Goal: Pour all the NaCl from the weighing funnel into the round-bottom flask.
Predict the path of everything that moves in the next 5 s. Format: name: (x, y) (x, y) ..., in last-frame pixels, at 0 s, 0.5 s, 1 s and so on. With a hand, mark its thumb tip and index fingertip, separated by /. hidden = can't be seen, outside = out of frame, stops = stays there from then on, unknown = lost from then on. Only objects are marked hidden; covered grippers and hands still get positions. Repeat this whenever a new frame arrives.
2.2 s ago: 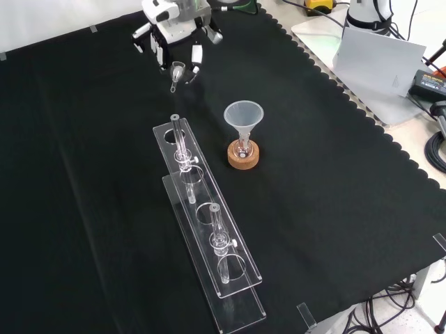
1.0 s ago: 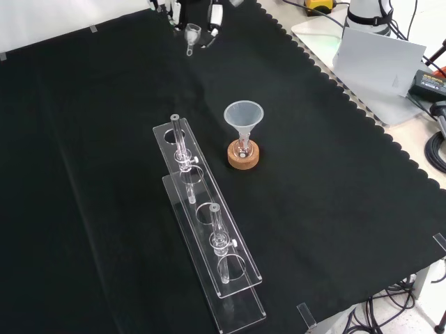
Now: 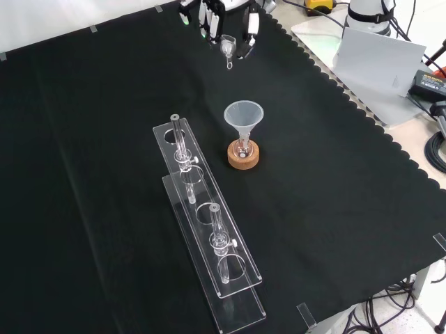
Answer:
glass weighing funnel: (228, 49) (225, 59) (222, 69) (225, 70) (228, 71) (230, 72) (231, 72) (232, 72) stops
five-fingered robot hand: (240, 56)/(214, 44) (237, 65)/(210, 55) (233, 74)/(207, 65) (236, 75)/(210, 67) (239, 75)/(213, 69) (241, 75)/(215, 70) (242, 74)/(216, 70) (242, 73)/(217, 71) (242, 76)/(218, 74) stops

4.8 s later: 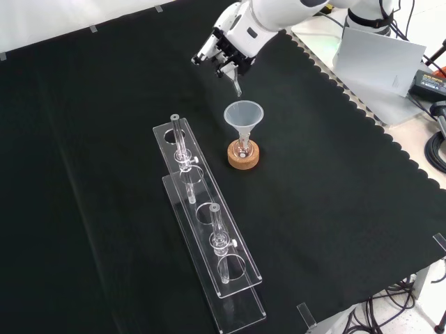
five-fingered robot hand: (241, 73)/(220, 74) (238, 77)/(219, 80) (238, 79)/(222, 83) (240, 79)/(227, 85) (241, 79)/(228, 85) (241, 79)/(228, 85) (241, 79)/(229, 86) (241, 78)/(229, 83) (241, 76)/(228, 79) (239, 73)/(225, 73) (236, 69)/(224, 71)

